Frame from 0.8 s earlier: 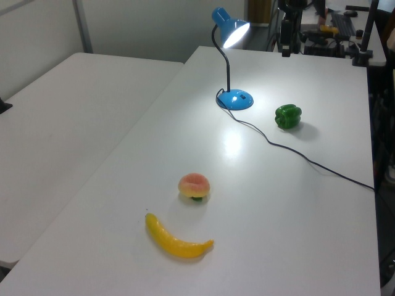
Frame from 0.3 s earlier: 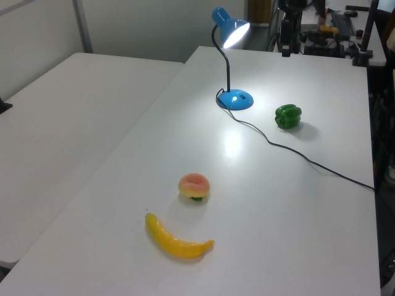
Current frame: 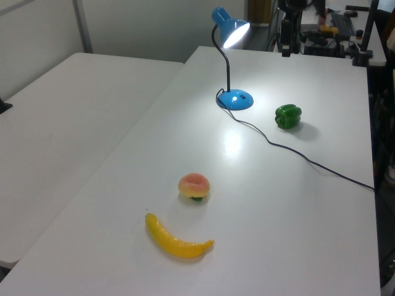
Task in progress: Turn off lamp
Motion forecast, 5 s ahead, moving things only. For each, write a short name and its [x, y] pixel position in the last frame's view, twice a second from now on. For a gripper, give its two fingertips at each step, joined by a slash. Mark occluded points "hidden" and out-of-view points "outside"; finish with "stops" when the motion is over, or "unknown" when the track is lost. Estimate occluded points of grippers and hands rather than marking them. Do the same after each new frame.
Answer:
robot gripper: [286, 56]/[286, 54] [287, 57]/[287, 55] [288, 55]/[289, 53] [289, 55]/[289, 53] [289, 53]/[289, 51] [276, 59]/[276, 57] [272, 83]/[272, 82] [263, 95]/[264, 93] [253, 95]/[254, 93] [247, 94]/[247, 92] [244, 95]/[245, 93]

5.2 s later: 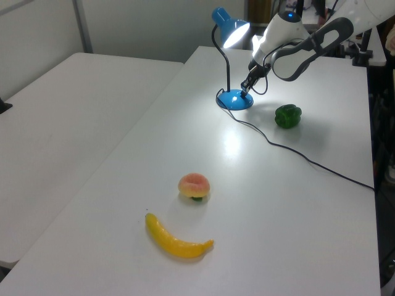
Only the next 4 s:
robot gripper: [243, 96]/[244, 94] [243, 97]/[243, 95] [246, 99]/[247, 97] [253, 102]/[254, 100] [258, 95]/[258, 93] [267, 78]/[268, 76] [279, 67]/[279, 65] [281, 67]/[281, 65] [281, 60]/[281, 59]

